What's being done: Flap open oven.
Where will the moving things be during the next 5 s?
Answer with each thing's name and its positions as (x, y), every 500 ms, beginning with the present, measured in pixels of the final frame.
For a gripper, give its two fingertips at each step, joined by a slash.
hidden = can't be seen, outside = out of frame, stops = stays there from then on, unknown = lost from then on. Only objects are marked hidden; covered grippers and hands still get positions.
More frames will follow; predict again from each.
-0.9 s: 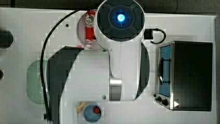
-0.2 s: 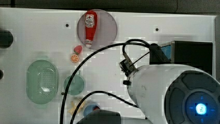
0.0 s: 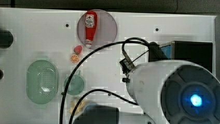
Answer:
blue oven door with black handle: (165, 71) (165, 71) (165, 71) (165, 71) (165, 71) (162, 71) (158, 71) (155, 70) (149, 70) (146, 70) (145, 70)
gripper: (136, 84)/(128, 72) (136, 86)/(132, 80) (155, 83)/(150, 78) (165, 85)/(159, 83) (175, 78)/(169, 76) (172, 76)/(166, 75) (169, 74)/(163, 74) (158, 71)/(153, 71) (140, 70)/(136, 70) (134, 71)/(130, 72) (128, 68)/(124, 67)

